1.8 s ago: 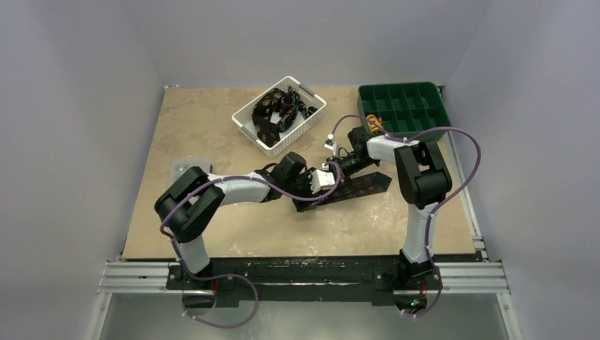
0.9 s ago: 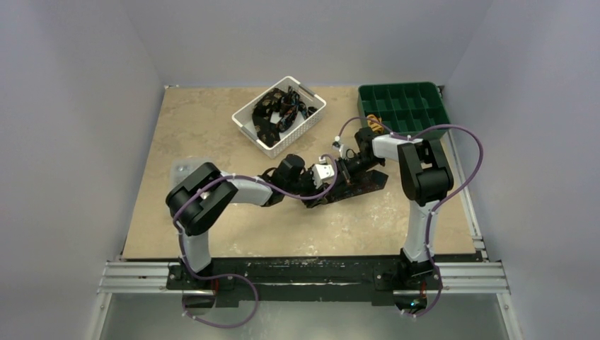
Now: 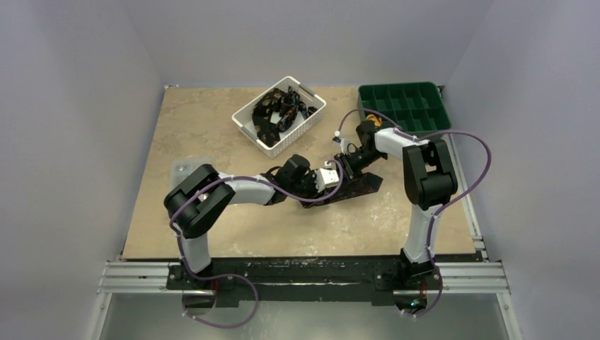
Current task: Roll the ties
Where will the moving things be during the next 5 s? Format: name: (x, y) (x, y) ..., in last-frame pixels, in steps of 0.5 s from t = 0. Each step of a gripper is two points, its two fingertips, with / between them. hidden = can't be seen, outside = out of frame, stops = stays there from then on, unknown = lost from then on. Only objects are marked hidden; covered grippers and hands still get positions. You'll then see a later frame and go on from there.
robot's left gripper: (320, 192)/(322, 202) (314, 197)/(316, 207) (311, 200)/(313, 209) (311, 199)/(313, 209) (311, 199)/(313, 208) (311, 197)/(314, 209) (319, 193)/(322, 206) stops
robot's right gripper: (333, 191)/(336, 191) (339, 195)/(342, 195) (333, 194)/(338, 194) (319, 197)/(325, 198) (317, 200)/(321, 201) (319, 201)/(320, 201) (324, 202)/(325, 202) (326, 203)/(327, 203) (326, 196)/(332, 195) (322, 196)/(325, 196) (327, 196)/(328, 196)

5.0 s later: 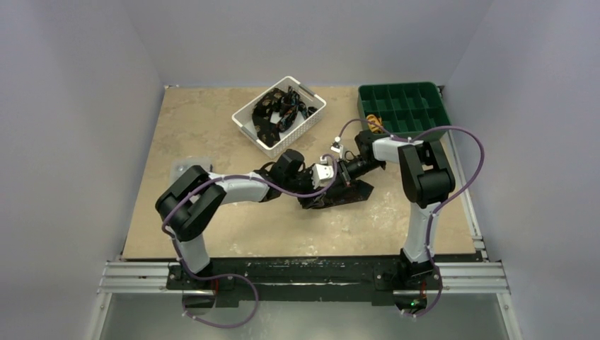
robot's left gripper: (320, 190)/(324, 203) (323, 187)/(327, 203) (324, 196)/(325, 202) (322, 193)/(324, 200) (322, 184)/(325, 191) (318, 191)/(320, 198) (318, 191)/(320, 199) (318, 191)/(320, 200) (317, 182)/(323, 198) (320, 176)/(328, 199) (321, 182)/(328, 202)
robot's right gripper: (328, 196)/(328, 197) (330, 197)/(331, 197) (332, 197)/(333, 198) (341, 192)/(343, 192) (342, 194)/(344, 195) (341, 194)/(343, 194) (328, 188)/(334, 190) (325, 190)/(326, 190) (329, 192)/(330, 192) (331, 193)/(332, 193) (334, 195)/(335, 195)

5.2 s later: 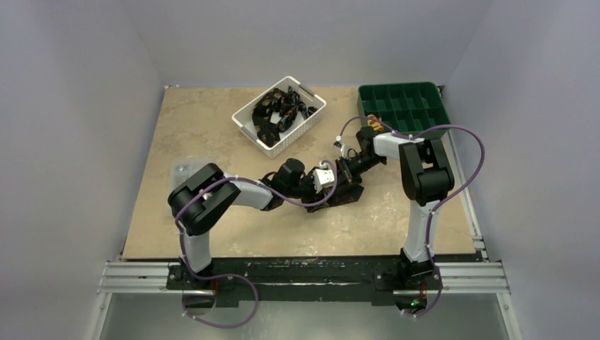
robot's right gripper: (333, 195)/(334, 195) (332, 195)/(335, 195) (332, 187)/(338, 187) (325, 188)/(330, 188) (330, 192)/(331, 192) (335, 194)/(336, 194) (336, 195)/(339, 195) (349, 194)/(351, 194) (344, 197)/(345, 197) (343, 198)/(344, 198) (337, 191)/(342, 191)

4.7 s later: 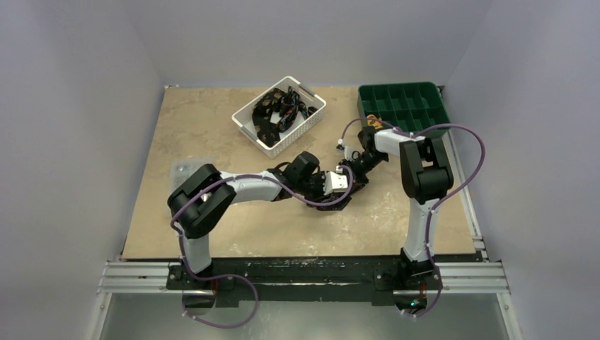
dark patterned tie: (333, 198) (333, 198) (333, 198) (332, 199) (331, 200) (331, 200) (331, 200) (330, 200) (330, 200) (330, 197) (335, 184)
robot's left gripper: (326, 194)/(327, 203) (326, 194)/(327, 203) (327, 194)/(328, 203) (326, 191)/(329, 207) (331, 196)/(333, 204) (330, 196)/(332, 205) (330, 196)/(332, 205) (330, 196)/(332, 206) (326, 190)/(330, 211) (317, 173)/(326, 199) (311, 173)/(318, 199)
robot's right gripper: (341, 197)/(343, 197) (332, 187)/(340, 188) (332, 195)/(334, 195) (334, 195)/(334, 195) (336, 198)/(337, 198) (340, 196)/(350, 197) (330, 196)/(341, 202) (331, 199)/(335, 201) (331, 199)/(334, 200) (333, 195)/(337, 196) (338, 185)/(343, 183)

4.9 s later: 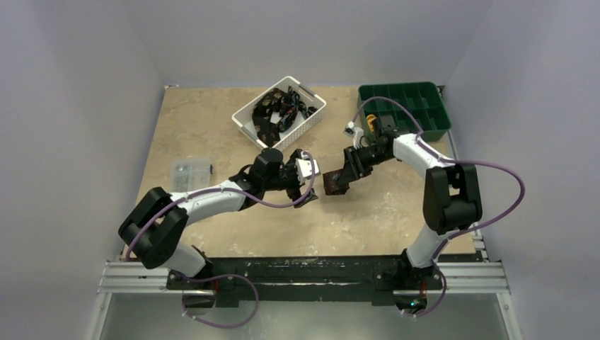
dark patterned tie: (335, 183) (335, 190) (375, 116) (389, 112) (390, 119) stops
robot's left gripper: (310, 171)/(318, 197) (314, 181)/(320, 206) (305, 168)/(315, 194) (301, 172)/(311, 197) (299, 174)/(309, 199) stops
robot's right gripper: (339, 183)/(343, 181) (337, 188)/(342, 187) (375, 116)/(382, 114) (391, 111)/(399, 109) (393, 124)/(402, 122) (392, 124)/(399, 122) (388, 128)/(396, 127) (386, 126)/(398, 123) (388, 119)/(398, 117) (389, 121)/(392, 120) (383, 118)/(391, 116)

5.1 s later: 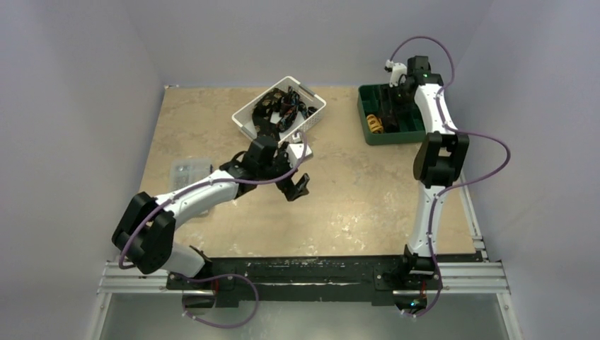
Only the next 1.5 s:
robot's left gripper: (296, 169)/(308, 192) (261, 131)/(281, 147) (238, 169)/(259, 180) unknown
robot's right gripper: (379, 116)/(393, 113) (380, 118)/(405, 111) (375, 176)/(399, 169) unknown

